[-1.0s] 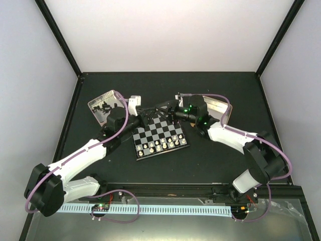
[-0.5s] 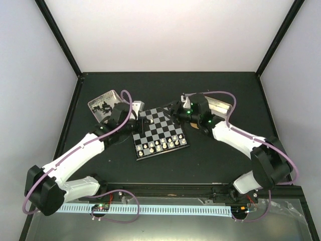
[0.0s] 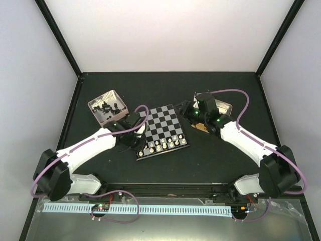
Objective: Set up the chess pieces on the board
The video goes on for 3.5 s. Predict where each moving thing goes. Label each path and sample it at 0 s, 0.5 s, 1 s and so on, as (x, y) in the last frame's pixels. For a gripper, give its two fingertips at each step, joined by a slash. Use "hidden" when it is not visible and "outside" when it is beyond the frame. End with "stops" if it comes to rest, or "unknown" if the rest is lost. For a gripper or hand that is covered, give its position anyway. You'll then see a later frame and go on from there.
left gripper: (143, 149)/(140, 150) (145, 150)/(142, 151) (147, 151)/(144, 152) (147, 151)/(144, 152) (147, 151)/(144, 152) (148, 149)/(144, 149) (141, 141)/(137, 142) (117, 126)/(119, 128)
right gripper: (176, 106)/(179, 112) (177, 106)/(179, 112) (177, 107)/(180, 113) (177, 107)/(179, 113) (177, 107)/(179, 113) (179, 107)/(182, 113) (193, 110)/(194, 118) (219, 119)/(218, 129)

